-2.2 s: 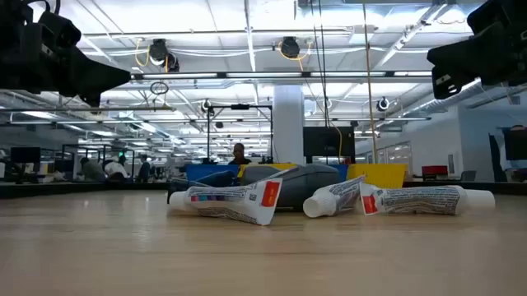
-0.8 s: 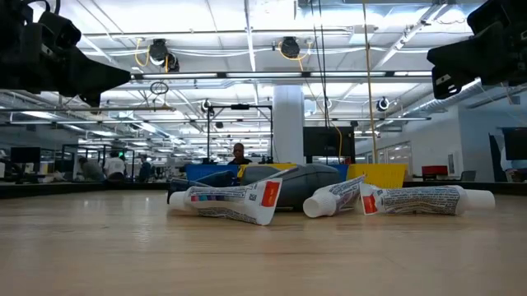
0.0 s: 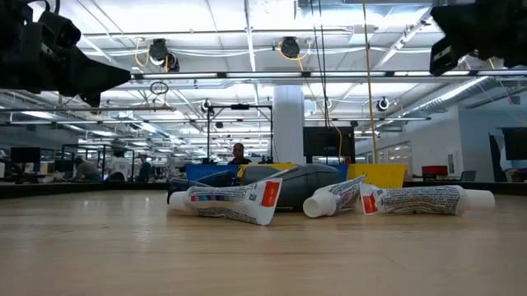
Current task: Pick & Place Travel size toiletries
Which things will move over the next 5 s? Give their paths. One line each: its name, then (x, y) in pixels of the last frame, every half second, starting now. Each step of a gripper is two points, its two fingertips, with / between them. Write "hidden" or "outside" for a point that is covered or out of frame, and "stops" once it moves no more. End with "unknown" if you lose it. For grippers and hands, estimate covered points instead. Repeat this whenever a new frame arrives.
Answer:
white toothpaste tube: (428, 200) (428, 200) (428, 200) (428, 200) (425, 198) (395, 163) (361, 125) (369, 149) (373, 165) hidden hidden
robot's left gripper: (132, 77)/(131, 76) (133, 81)/(132, 80) (140, 80)/(139, 78) (158, 85)/(157, 84) (206, 109)/(205, 108) (215, 156)/(215, 156) (209, 163)/(210, 163) (207, 166)/(208, 166) stops
robot's right gripper: (425, 32)/(424, 32) (372, 99)/(369, 103) (391, 106)/(366, 120) (428, 169)/(399, 172) (437, 198)/(417, 197) (397, 151)/(396, 153) (360, 128)/(363, 128) (368, 148)/(371, 147) (366, 165)/(369, 165) (363, 165)/(370, 165) (344, 125)/(353, 124)

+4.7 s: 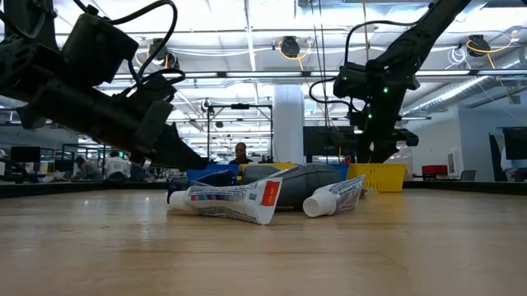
dark blue toiletry tube: (213, 181) (213, 181) (213, 181) (213, 180) (212, 177) (212, 173) (208, 166) (205, 160) hidden hidden hidden
robot's left gripper: (206, 167)/(207, 167) (207, 163)/(208, 163) (217, 162)/(215, 166) (219, 167)/(210, 176) (220, 187)/(213, 194) (219, 177)/(218, 178) (232, 128)/(236, 127) (219, 167)/(224, 166) (214, 171)/(223, 169) (216, 167)/(231, 162) (226, 123)/(236, 117)
robot's right gripper: (361, 163)/(370, 162) (321, 113)/(327, 112) (315, 143)/(317, 144) (317, 186)/(319, 186) (318, 189)/(320, 189) (319, 190)/(321, 190) (319, 190)/(321, 190) (319, 190)/(321, 190) (319, 190)/(321, 190) (319, 190)/(321, 190) (317, 186)/(319, 185)

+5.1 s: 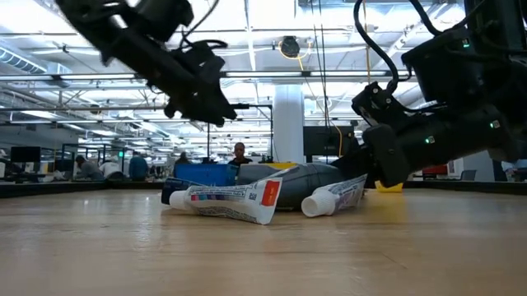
dark item in clear wrapper: (348, 191) (348, 191) (348, 191) (348, 191) (352, 189) (354, 189) (350, 189) (344, 161) (330, 157) (317, 154) (313, 166)
robot's left gripper: (227, 123)/(237, 118) (221, 147)/(231, 142) (213, 170)/(224, 170) (211, 172)/(222, 172) stops
robot's right gripper: (316, 181)/(318, 180) (316, 149)/(320, 151) (328, 160)/(329, 154) (341, 191)/(338, 179) (353, 176)/(352, 167) (360, 188)/(358, 175) (366, 191)/(365, 187) (350, 137)/(350, 137) (322, 121)/(323, 121) (319, 143)/(319, 143) (319, 147)/(324, 150)

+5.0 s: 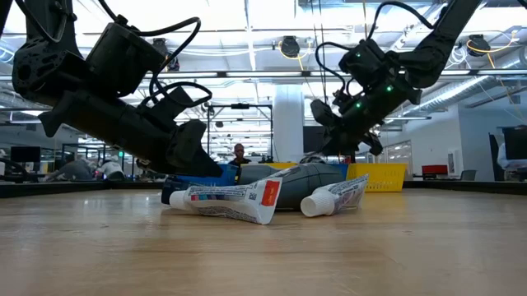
white toothpaste tube: (334, 198) (334, 198) (334, 198) (334, 198) (334, 198) (331, 196) (355, 202) (361, 204) stops
grey travel bottle: (294, 187) (294, 187) (294, 187) (294, 187) (294, 187) (296, 187) (306, 154) (305, 114) (281, 121) (278, 140) (281, 160)
robot's left gripper: (211, 174)/(222, 174) (211, 174)/(222, 174) (211, 174)/(222, 174) (211, 174)/(222, 174) (212, 174)/(223, 173) (212, 174)/(223, 173) (213, 175)/(223, 174) (191, 158)/(200, 160) (177, 164)/(188, 165) stops
robot's right gripper: (319, 147)/(324, 150) (326, 139)/(335, 141) (304, 123)/(307, 123) (319, 124)/(313, 133) (321, 164)/(310, 169) (302, 182)/(299, 188) (312, 143)/(311, 152) (318, 91)/(322, 100) (274, 120)/(288, 126) (264, 145)/(279, 148) (266, 155)/(281, 157)

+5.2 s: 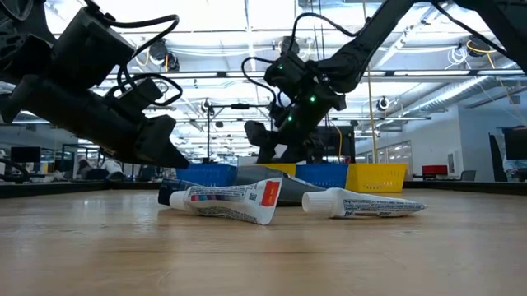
yellow plastic basket: (268, 177) (275, 177) (278, 177) (278, 177) (272, 177) (268, 177) (268, 177) (264, 177) (254, 177) stops
blue plastic basket: (321, 177) (327, 177) (329, 177) (329, 177) (328, 177) (326, 177) (326, 177) (320, 176) (307, 175) stops
yellow plastic basket: (376, 178) (382, 178) (384, 178) (384, 178) (384, 178) (384, 178) (384, 178) (375, 178) (359, 178) stops
robot's right gripper: (265, 162)/(280, 164) (264, 166)/(281, 168) (257, 150)/(276, 153) (279, 145)/(285, 145) (268, 166)/(269, 166) (266, 149)/(266, 149) (384, 134)/(384, 134) (407, 154)/(407, 154) (380, 157)/(380, 157) (372, 127)/(372, 127) (340, 141)/(341, 141)

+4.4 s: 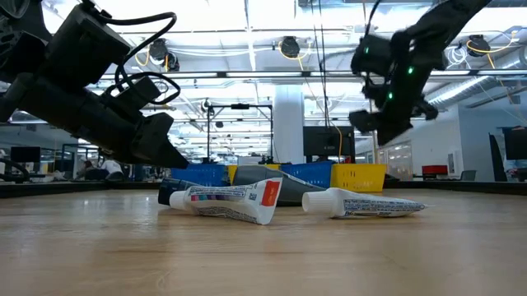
dark item in clear wrapper: hidden hidden hidden hidden (315, 173) (305, 145) (301, 149) (299, 158) hidden hidden hidden
robot's left gripper: (177, 164)/(188, 165) (179, 162)/(190, 162) (185, 159)/(196, 158) stops
robot's right gripper: (380, 136)/(380, 136) (336, 132)/(336, 132) (328, 174)/(329, 169) (327, 197)/(327, 191) (323, 163)/(323, 163) (307, 114)/(307, 114) (299, 131)/(299, 131) (303, 141)/(303, 141) (302, 147)/(304, 146) (289, 145)/(298, 144) (293, 154)/(294, 154)

